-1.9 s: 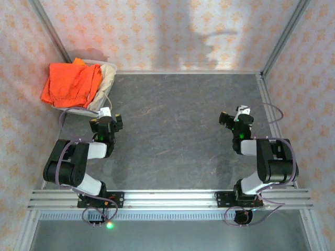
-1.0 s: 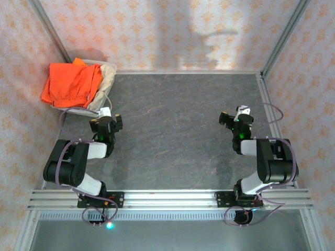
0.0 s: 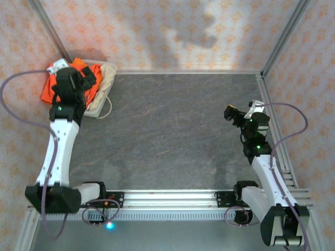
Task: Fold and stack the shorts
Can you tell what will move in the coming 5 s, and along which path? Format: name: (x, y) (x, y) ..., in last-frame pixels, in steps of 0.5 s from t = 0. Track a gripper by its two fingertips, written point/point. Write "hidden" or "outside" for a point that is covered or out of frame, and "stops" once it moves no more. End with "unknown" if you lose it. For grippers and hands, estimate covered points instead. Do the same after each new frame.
red-orange shorts: (72, 85) (72, 85) (72, 85) (70, 85) (86, 81) (152, 89) (171, 97) (176, 104) (178, 105) (178, 103) (182, 109)
robot's left gripper: (64, 83)/(84, 71) (76, 88)/(93, 81) (84, 90)/(89, 89) (83, 83)/(83, 83) (75, 43)/(75, 43) (133, 43)/(140, 43) (139, 87)/(156, 86) (133, 122)/(148, 117) (123, 120)/(138, 113) (123, 121)/(137, 114) (121, 117)/(134, 107)
robot's right gripper: (231, 106)/(249, 111) (228, 108)/(245, 113) (227, 110)/(243, 116) (227, 110)/(242, 116) (227, 109)/(243, 115) (228, 108)/(245, 114) (221, 109)/(238, 112) (184, 137)/(198, 123) (179, 142)/(184, 125) (178, 124)/(178, 124) (199, 99)/(199, 99)

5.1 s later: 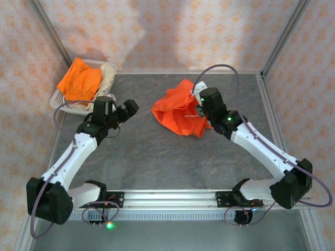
red-orange shorts: (183, 110) (187, 113) (188, 113) (187, 104) (184, 79) (178, 79) (170, 94) (162, 109) (159, 115) stops
robot's left gripper: (123, 117)/(136, 106) (149, 122)/(158, 108) (158, 123)/(161, 107) (166, 110)/(166, 110) (154, 40)/(154, 40) (141, 46)/(141, 46) (162, 72)/(162, 72) (167, 85)/(175, 82) (137, 111)/(151, 106) (139, 129)/(149, 127) (149, 125)/(150, 125)
robot's right gripper: (205, 98)/(205, 98) (211, 99)/(211, 99) (211, 103)/(211, 103) (214, 101)/(214, 101) (223, 58)/(223, 58) (232, 49)/(232, 49) (197, 100)/(204, 96) (199, 113)/(210, 109) (187, 126)/(197, 124) (184, 129)/(194, 127) (182, 132)/(192, 130)

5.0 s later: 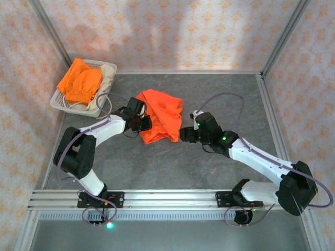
red-orange shorts: (159, 115) (160, 113) (160, 113) (156, 109) (157, 98) (150, 91) (143, 84) (171, 113) (181, 113) stops
robot's left gripper: (149, 126)/(150, 125) (146, 111)/(146, 111) (146, 112)/(146, 112) (136, 103)/(136, 103) (103, 55)/(103, 55) (67, 20)/(67, 20) (55, 2)/(55, 2) (141, 44)/(141, 44) (138, 55)/(155, 51) (120, 112)/(137, 108) (125, 146)/(136, 141)
robot's right gripper: (182, 132)/(192, 130) (171, 142)/(182, 140) (173, 139)/(179, 139) (177, 128)/(177, 128) (184, 92)/(184, 92) (186, 84)/(186, 84) (194, 80)/(194, 80) (220, 97)/(220, 97) (223, 80)/(234, 84) (204, 107)/(216, 112) (206, 122)/(218, 127)

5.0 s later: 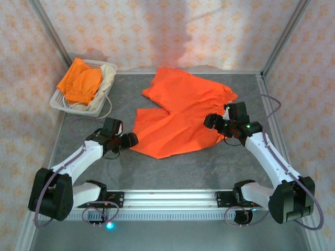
red-orange shorts: (181, 113) (178, 113) (175, 113) (174, 113) (174, 113) (174, 113) (174, 113) (174, 112) (174, 112) (173, 106) (171, 104)
robot's left gripper: (125, 146)/(136, 141) (135, 143)/(136, 143) (115, 115)/(130, 113) (114, 141)/(131, 135) (112, 151)/(121, 144) (115, 150)/(121, 144) (116, 149)/(118, 147) (118, 143)/(118, 143) (118, 143)/(118, 143) (113, 131)/(113, 131) (98, 113)/(98, 113)
robot's right gripper: (206, 122)/(218, 127) (207, 124)/(219, 129) (208, 125)/(220, 130) (208, 129)/(219, 136) (209, 134)/(217, 141) (209, 133)/(217, 140) (209, 133)/(216, 140) (210, 135)/(215, 142) (210, 136)/(213, 142) (216, 133)/(216, 133) (219, 126)/(219, 126)

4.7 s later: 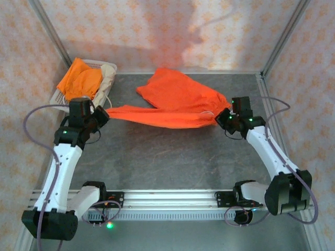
red-orange shorts: (173, 101) (170, 106) (166, 111) (163, 115) (167, 115) (168, 116) (169, 116) (169, 116) (163, 128) stops
robot's left gripper: (105, 115)/(105, 115) (93, 109)/(93, 109) (110, 80)/(110, 80) (127, 69)/(127, 69) (135, 69)/(140, 67) (128, 73)/(145, 66) (137, 114)/(152, 107) (129, 120)/(142, 111) (126, 135)/(140, 126) (141, 108)/(154, 99) (146, 107)/(160, 99)
robot's right gripper: (218, 120)/(218, 120) (218, 129)/(218, 129) (220, 130)/(220, 130) (220, 130)/(220, 130) (221, 127)/(224, 129) (218, 100)/(225, 113) (201, 115)/(211, 125) (206, 114)/(215, 125) (191, 111)/(203, 120) (184, 135)/(197, 143) (187, 141)/(200, 149)

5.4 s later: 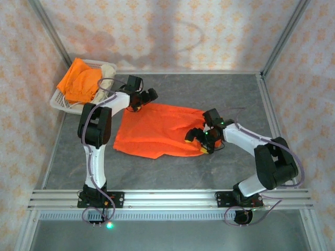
red-orange shorts: (164, 130) (165, 130) (165, 130) (165, 130) (165, 130) (165, 130) (177, 129) (208, 126) (202, 124) (193, 129) (193, 129)
robot's left gripper: (142, 105)/(155, 97) (135, 118)/(150, 110) (127, 144)/(141, 136) (124, 140)/(139, 131) (125, 138)/(139, 130) (125, 139)/(139, 131) (124, 136)/(139, 128) (123, 135)/(138, 127) (123, 136)/(137, 128) (124, 134)/(139, 126) (164, 108)/(177, 103)
robot's right gripper: (187, 141)/(200, 149) (196, 110)/(207, 120) (197, 113)/(208, 123) (211, 109)/(224, 119) (213, 128)/(221, 135) (213, 131)/(215, 133) (227, 125)/(228, 125) (251, 101)/(252, 101) (222, 96)/(223, 96) (162, 130)/(178, 129) (190, 126)/(205, 129)

